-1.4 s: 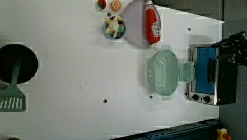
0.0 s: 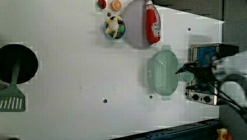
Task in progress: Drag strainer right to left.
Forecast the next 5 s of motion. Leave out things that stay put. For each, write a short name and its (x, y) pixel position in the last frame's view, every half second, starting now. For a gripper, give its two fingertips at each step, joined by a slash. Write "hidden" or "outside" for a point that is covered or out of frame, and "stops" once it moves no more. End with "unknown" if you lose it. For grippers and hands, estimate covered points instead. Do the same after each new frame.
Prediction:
green oval strainer: (164, 73) (164, 73) (163, 73) (162, 74) (158, 73) (147, 73) (138, 74) (129, 74) (120, 73) (109, 73) (100, 75)
black robot gripper: (176, 73)/(186, 88) (168, 64)/(173, 80) (161, 63)/(164, 79) (155, 66)/(156, 82) (149, 67)/(150, 84) (139, 68)/(140, 85) (127, 68)/(129, 86) (117, 67)/(119, 86) (108, 65)/(109, 85) (96, 64)/(97, 85) (85, 66)/(87, 88)

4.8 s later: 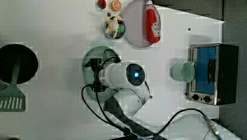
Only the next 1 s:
green oval strainer: (101, 73) (98, 77) (96, 76)
black robot gripper: (87, 65)/(88, 86) (83, 68)/(86, 89) (81, 67)/(85, 89)

